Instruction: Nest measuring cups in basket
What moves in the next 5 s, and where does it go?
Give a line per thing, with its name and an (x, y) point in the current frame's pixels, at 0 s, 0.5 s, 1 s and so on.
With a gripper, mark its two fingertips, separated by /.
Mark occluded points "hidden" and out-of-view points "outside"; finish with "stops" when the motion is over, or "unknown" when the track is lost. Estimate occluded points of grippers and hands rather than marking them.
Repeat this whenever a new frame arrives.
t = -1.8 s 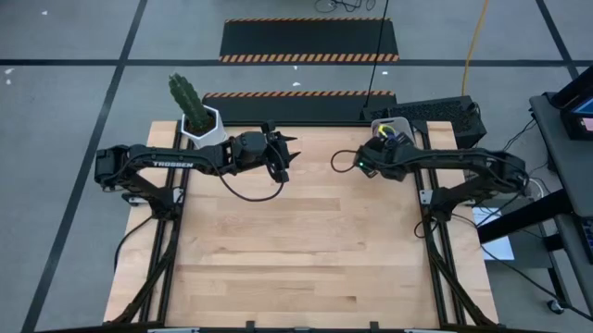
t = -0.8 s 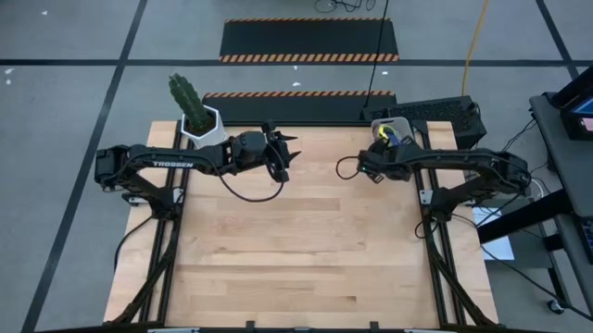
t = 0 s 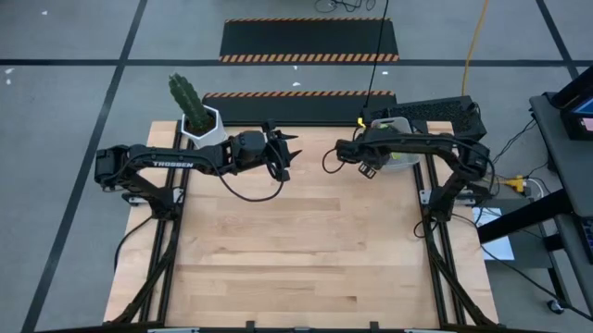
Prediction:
robot's left gripper: (298, 138)/(301, 150) (298, 138)/(301, 150) (298, 137)/(301, 150) (298, 137)/(301, 150) (298, 137)/(301, 150) (298, 137)/(301, 150) (298, 137)/(301, 150) (298, 137)/(301, 150) (298, 138)/(302, 151) (297, 143)/(299, 154) (278, 152)/(278, 153)
robot's right gripper: (383, 154)/(390, 144) (391, 148)/(397, 138) (400, 145)/(400, 145) (402, 137)/(402, 136) (404, 133)/(404, 133) (403, 136)/(404, 135) (400, 142)/(401, 140) (407, 146)/(411, 139) (415, 153)/(420, 144) (401, 153)/(406, 147) (377, 157)/(377, 156)

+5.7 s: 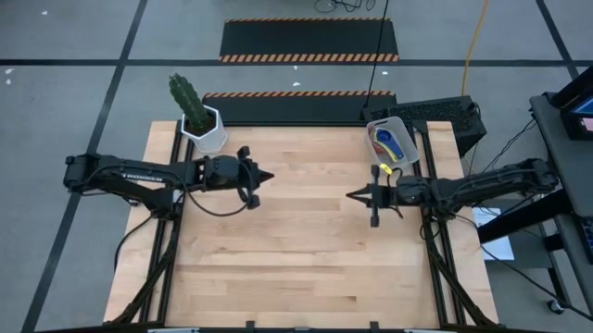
robot's left gripper: (275, 176)/(275, 176) (263, 174)/(263, 174) (257, 173)/(257, 174) (258, 183)/(258, 184) (257, 190)/(257, 191) (257, 193)/(257, 193) (257, 193)/(257, 193) (252, 193)/(252, 193) (244, 194)/(244, 194) (242, 198)/(242, 199) (238, 198)/(238, 199)
robot's right gripper: (346, 194)/(346, 194) (353, 191)/(353, 191) (359, 191)/(359, 191) (361, 195)/(361, 195) (370, 199)/(370, 199) stops

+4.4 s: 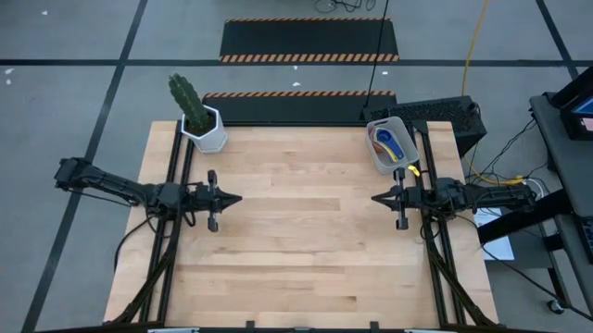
robot's left gripper: (242, 199)/(242, 199) (239, 199)/(239, 199) (230, 190)/(230, 191) (232, 195)/(232, 195) stops

